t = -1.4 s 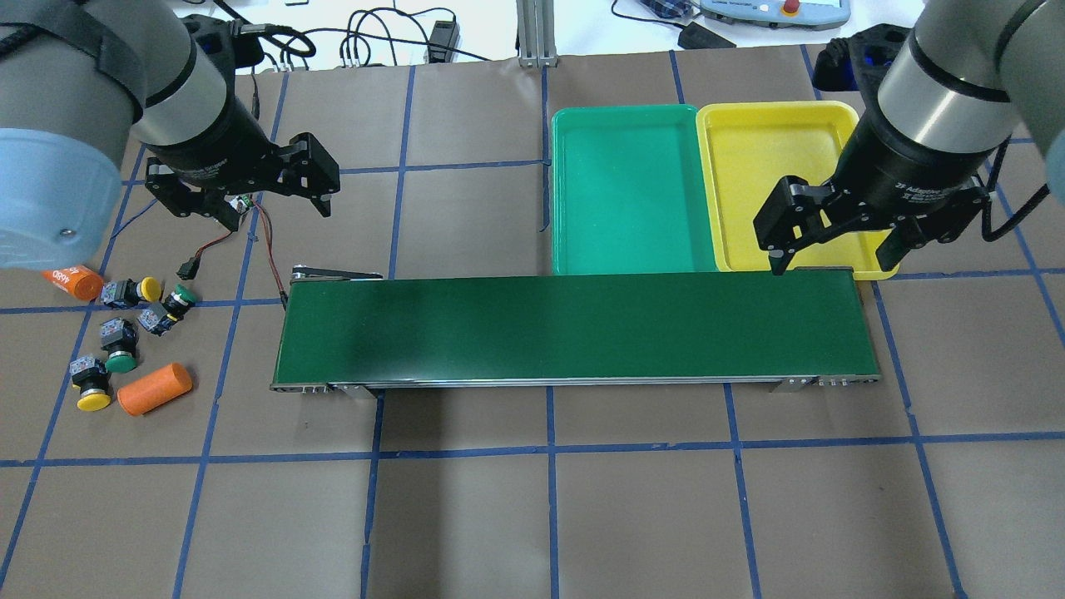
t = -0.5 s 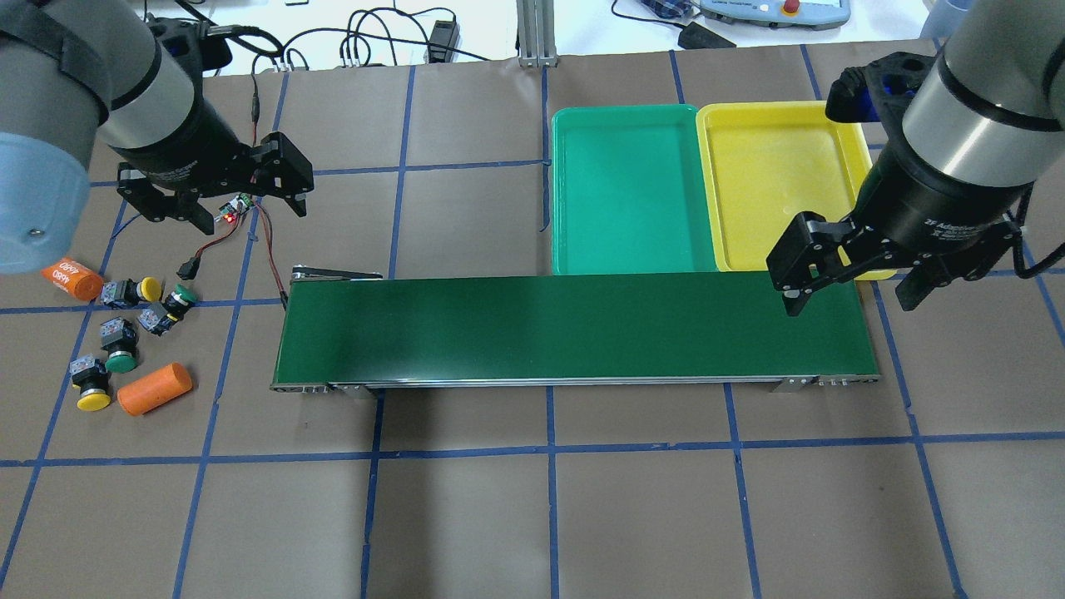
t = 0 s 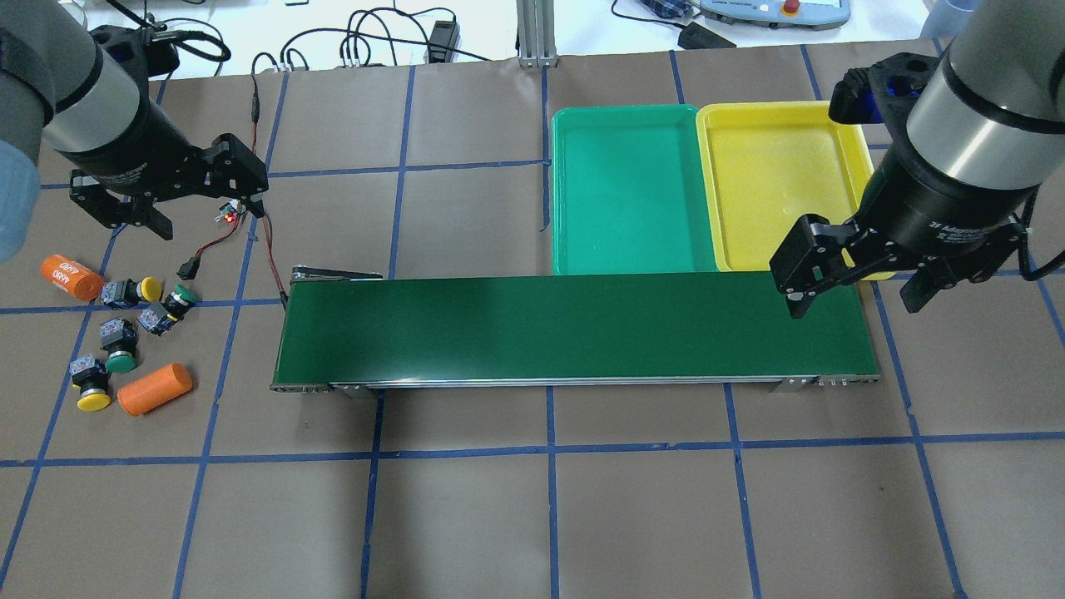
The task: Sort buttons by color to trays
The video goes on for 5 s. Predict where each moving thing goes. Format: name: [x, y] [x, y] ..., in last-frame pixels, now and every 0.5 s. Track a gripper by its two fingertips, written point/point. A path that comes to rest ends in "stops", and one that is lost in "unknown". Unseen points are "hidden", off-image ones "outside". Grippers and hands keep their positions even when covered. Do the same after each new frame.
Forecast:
plain orange cylinder: [155, 389] [155, 389] [155, 389] [155, 389] [155, 389] [155, 389] [153, 375] [166, 348] [217, 318] [288, 318] [342, 329]
robot's left gripper: [168, 233]/[250, 212] [104, 252]/[182, 225] [90, 311]/[159, 293] [99, 368]/[155, 384] [119, 373]/[152, 409] [133, 366]/[157, 405] [147, 373]/[157, 396] [159, 338]/[166, 365] [223, 295]/[224, 326] [314, 304]/[309, 336] [327, 305]/[320, 352]

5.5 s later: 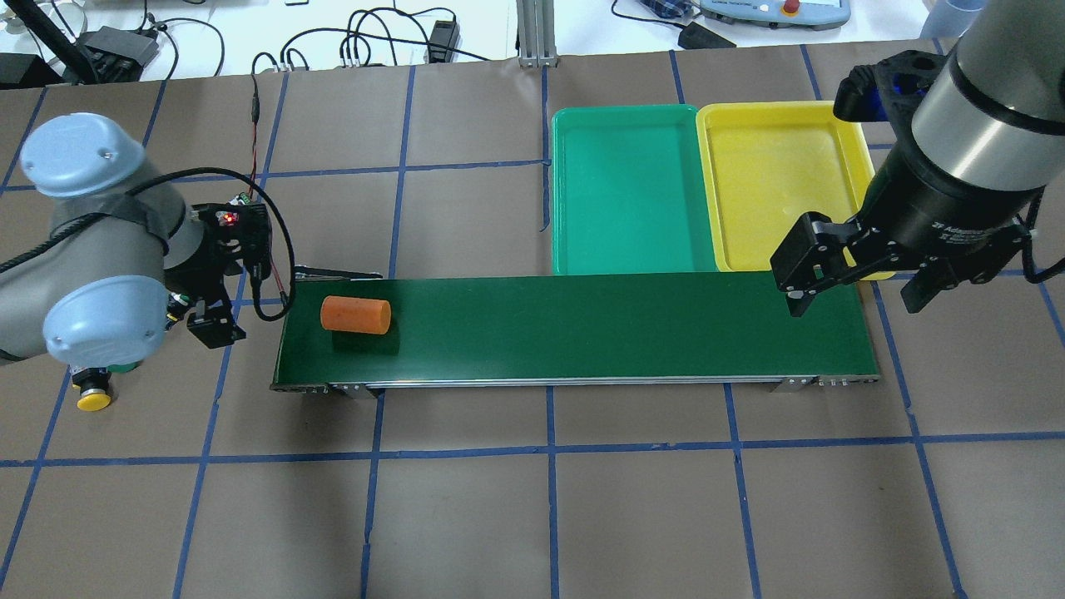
plain orange cylinder: [354, 314] [365, 318] [376, 321] [386, 321] [395, 321] [403, 321] [414, 320] [427, 319] [439, 320] [449, 321] [462, 320]
green push button: hidden [166, 310] [166, 310] [166, 310] [167, 310] [168, 310] [208, 288] [278, 295] [350, 334] [358, 340] [364, 340]
robot's left gripper: [239, 275]/[242, 335] [153, 268]/[176, 318] [154, 270]/[184, 311] [156, 290]/[183, 326] [166, 304]/[183, 331] [170, 301]/[179, 319] [216, 269]/[222, 290] [288, 300]/[283, 325] [342, 327]/[335, 354] [337, 299]/[329, 354] [238, 276]/[244, 330]

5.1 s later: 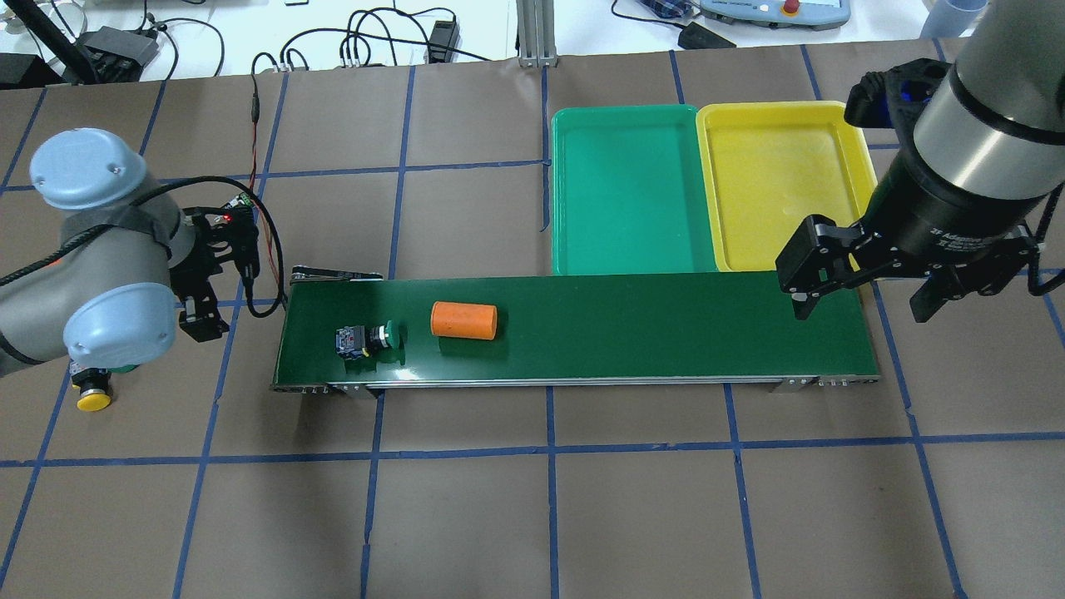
plain orange cylinder: [464, 319] [473, 319] [487, 319] [498, 319] [509, 319] [520, 319] [530, 319] [539, 319] [552, 319] [565, 319] [576, 318]
green push button: [366, 339] [377, 339] [390, 339] [401, 339] [412, 339] [423, 339] [433, 338] [443, 338] [455, 338] [467, 338] [478, 338]
yellow push button: hidden hidden [132, 291] [140, 285] [149, 280] [161, 274] [231, 270] [309, 296] [337, 314] [362, 328] [373, 327]
robot's left gripper: [222, 274]/[229, 328] [148, 248]/[159, 295] [117, 241]/[127, 283] [137, 273]/[143, 307] [150, 283]/[152, 303] [176, 270]/[174, 287] [257, 266]/[252, 285] [344, 302]/[338, 322] [354, 310]/[343, 359] [275, 287]/[287, 339] [168, 293]/[195, 339]
robot's right gripper: [801, 309]/[910, 312] [801, 305]/[909, 310] [801, 301]/[909, 306] [802, 295]/[910, 302] [801, 271]/[907, 277] [794, 270]/[896, 275] stops

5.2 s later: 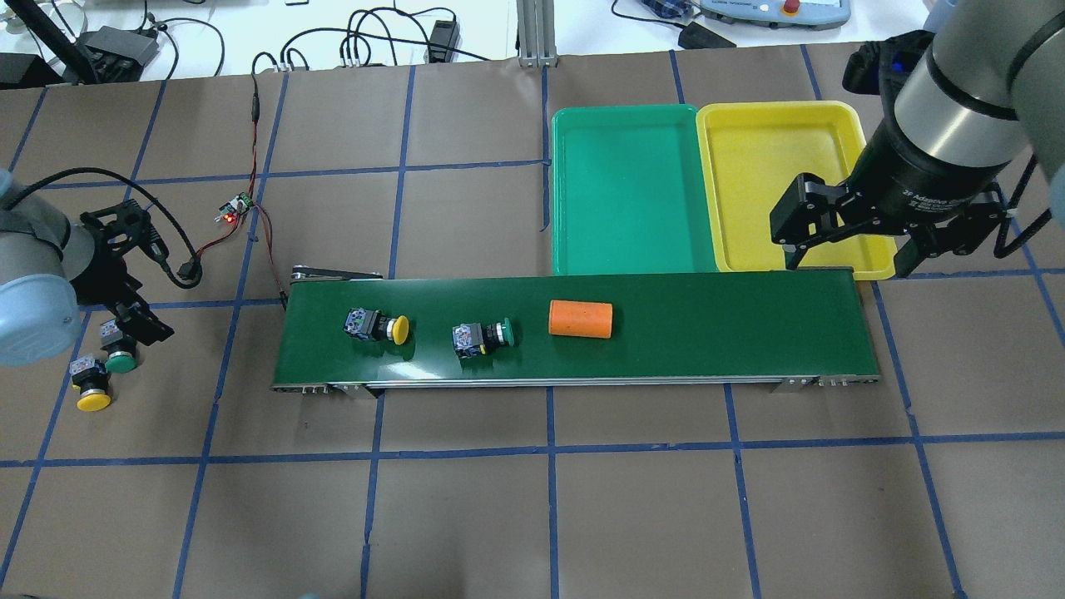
plain orange cylinder: [581, 318] [591, 318] [601, 318] [612, 318] [628, 318] [639, 317] [650, 316] [662, 316] hidden hidden hidden
green push button: [483, 338] [493, 336] [502, 336] [514, 336] [528, 336] [541, 336] [551, 336] [566, 336] [578, 335] [585, 334] [602, 334]
yellow push button: [378, 326] [388, 326] [398, 326] [408, 326] [421, 326] [433, 326] [444, 324] [458, 324] [471, 324] [477, 324] [495, 324]
orange cylinder marked 4680: hidden [72, 276] [72, 276] [72, 276] [78, 276] [136, 265] [224, 282] [346, 320] [385, 323] [396, 312] [411, 331]
robot's left gripper: [139, 289]/[169, 333] [73, 242]/[79, 294] [81, 231]/[56, 280] [79, 261]/[53, 307] [83, 273]/[68, 299] [151, 258]/[137, 285] [256, 284]/[248, 314] [357, 310]/[351, 342] [362, 310]/[357, 357] [230, 285]/[243, 337] [122, 294]/[157, 331]
robot's right gripper: [793, 261]/[894, 268] [780, 253]/[879, 270] [767, 255]/[861, 284] [756, 263]/[845, 300] [724, 261]/[805, 304] [698, 273]/[768, 324] [657, 287]/[715, 341] [612, 281]/[657, 337] [595, 281]/[631, 338] [586, 270]/[614, 327] [590, 283]/[618, 339]

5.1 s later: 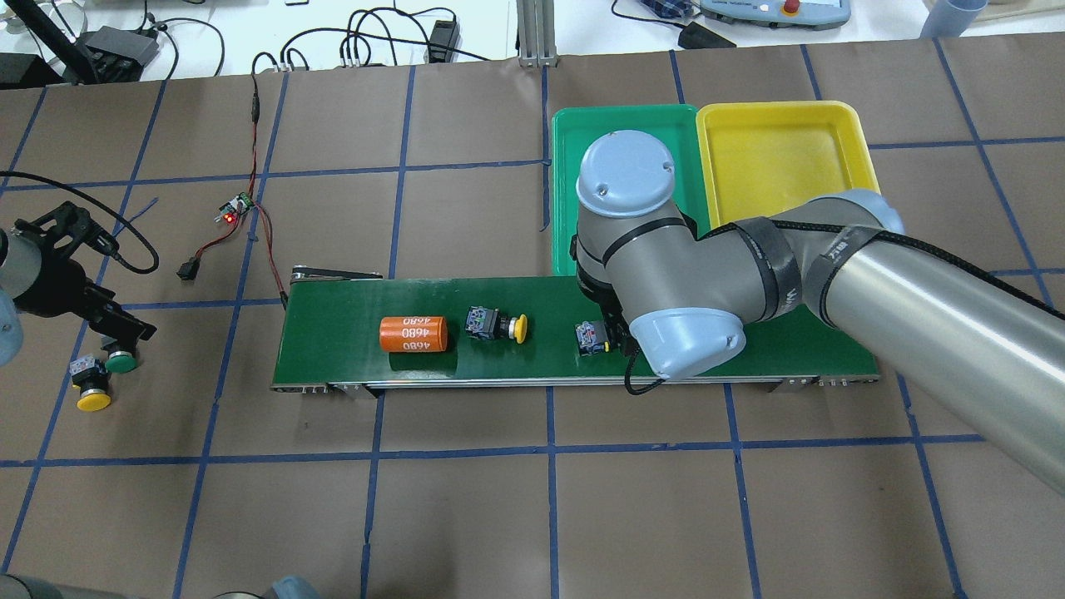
plain orange cylinder: hidden [721, 314] [733, 314] [742, 314] [753, 314] [765, 313] [778, 313] [794, 313] [806, 311] [818, 311] [830, 311]
green push button: [604, 334] [616, 334] [628, 335] [632, 333] [644, 278] [655, 227] [648, 233] [641, 245] stops
yellow push button: [498, 324] [510, 324] [520, 324] [529, 324] [541, 324] [553, 323] [566, 323] [581, 323] [593, 323] [605, 321] [616, 321]
orange cylinder marked 4680: [413, 334] [426, 322] [439, 315] [446, 326] [458, 325] [470, 324] [483, 321] [499, 321] [510, 321] [522, 321] [534, 321]
green push button: [118, 344] [118, 344] [120, 344] [131, 341] [129, 340] [130, 337] [194, 303] [296, 275] [369, 310] [400, 330] [409, 327]
robot's left gripper: [113, 298]/[151, 331] [74, 337]/[129, 340] [100, 340]/[154, 336] [115, 337]/[163, 334] [118, 342]/[144, 342] [129, 322]/[152, 327] [192, 293]/[208, 308] [291, 262]/[295, 285] [377, 296]/[370, 320] [398, 308]/[389, 339] [323, 240]/[316, 299]
robot's right gripper: [590, 285]/[619, 341] [598, 299]/[626, 353] [620, 314]/[643, 361] [629, 316]/[642, 341] [638, 235]/[661, 255] [644, 226]/[671, 237] [638, 226]/[665, 233] [628, 218]/[685, 231] [645, 226]/[709, 250] [668, 258]/[715, 307] [652, 254]/[685, 309]

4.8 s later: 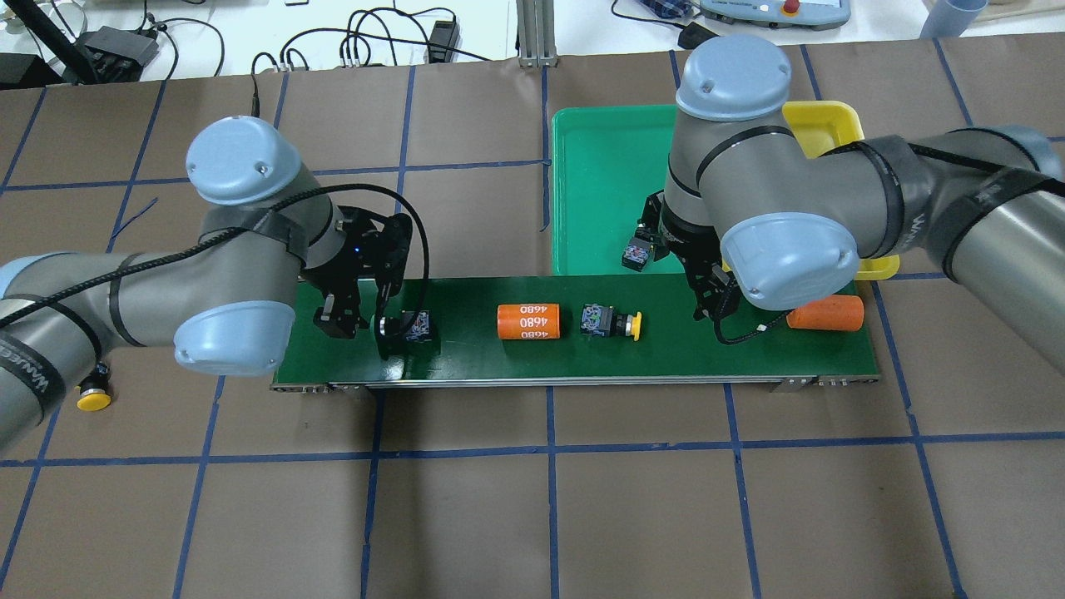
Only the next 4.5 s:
plain orange cylinder: [825, 311] [838, 311] [849, 311] [874, 325] [914, 351] [930, 362] stops
yellow push button: [611, 321] [623, 321] [634, 321] [645, 323] [658, 325] [678, 303] [742, 255] [793, 218] [797, 221] [796, 230]
orange cylinder marked 4680: [529, 321] [540, 321] [551, 321] [563, 321] [576, 321] [588, 320] [599, 319] [611, 319] [624, 318] [636, 319]
green push button: [404, 328] [415, 326] [426, 326] [437, 326] [450, 326] [461, 325] [472, 324] [483, 324] [495, 324] [507, 324]
yellow push button: [90, 383] [90, 383] [90, 383] [90, 383] [90, 383] [88, 377] [111, 349] [202, 312] [306, 301] [376, 318]
robot's left gripper: [374, 268]/[363, 324] [224, 228]/[226, 288] [83, 298]/[116, 340] [46, 366]/[98, 379] [67, 389]/[118, 390] [84, 388]/[109, 388] [95, 358]/[114, 365] [194, 303]/[205, 321] [306, 295]/[308, 317] [391, 306]/[388, 332]
robot's right gripper: [664, 260]/[703, 314] [636, 257]/[665, 312] [629, 281]/[657, 334] [627, 291]/[655, 344] [641, 310]/[663, 351] [656, 307]/[670, 331] [721, 256]/[741, 278] [781, 210]/[807, 226] [790, 202]/[818, 213] [784, 192]/[836, 212]

